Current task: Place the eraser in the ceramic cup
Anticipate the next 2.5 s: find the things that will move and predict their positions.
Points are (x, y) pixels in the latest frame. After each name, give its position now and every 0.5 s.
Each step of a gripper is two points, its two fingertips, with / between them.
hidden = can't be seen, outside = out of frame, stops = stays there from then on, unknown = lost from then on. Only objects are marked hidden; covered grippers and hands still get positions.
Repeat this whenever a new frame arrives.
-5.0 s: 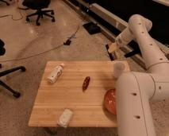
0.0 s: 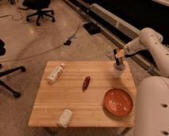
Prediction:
robot's right gripper: (117, 56)/(115, 57) (117, 56)/(114, 58) (117, 56)/(114, 58) (117, 56)/(114, 59) (121, 54)/(112, 60) (121, 55)/(111, 62)

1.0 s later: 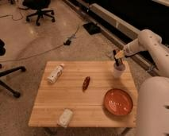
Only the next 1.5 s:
robot's right gripper: (117, 56)/(114, 58) (117, 56)/(114, 59) (121, 54)/(112, 60) (121, 55)/(111, 62)

